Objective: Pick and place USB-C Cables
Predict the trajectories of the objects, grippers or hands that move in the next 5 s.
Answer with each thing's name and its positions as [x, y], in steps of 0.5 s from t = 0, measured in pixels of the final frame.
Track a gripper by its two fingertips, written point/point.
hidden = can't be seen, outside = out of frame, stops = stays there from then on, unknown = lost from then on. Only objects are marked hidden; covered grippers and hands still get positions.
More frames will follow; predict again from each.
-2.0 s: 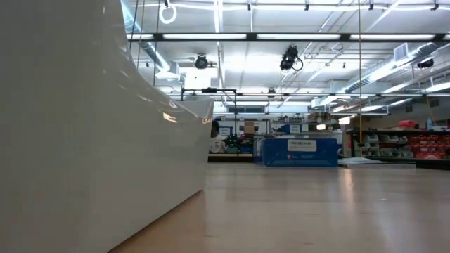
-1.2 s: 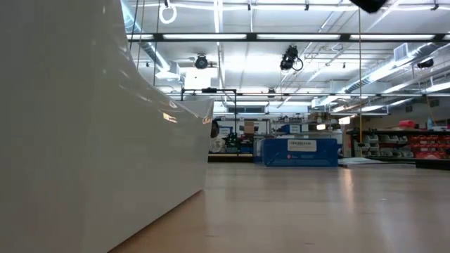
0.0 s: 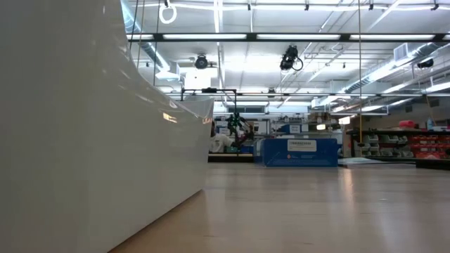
white plastic bin: [86, 132] [86, 132] [86, 132] [86, 132] [91, 130] [96, 128] stops
robot's right gripper: outside outside [64, 27]/[80, 39] [94, 40]/[107, 49] [98, 118]/[114, 126] [105, 148]/[127, 158] [92, 112]/[137, 136] [119, 69]/[166, 98] outside/[223, 10] outside outside

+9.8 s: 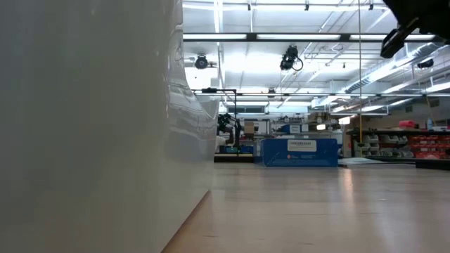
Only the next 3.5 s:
robot's right gripper: outside [364, 40]/[364, 41] [364, 49]/[364, 49] stops

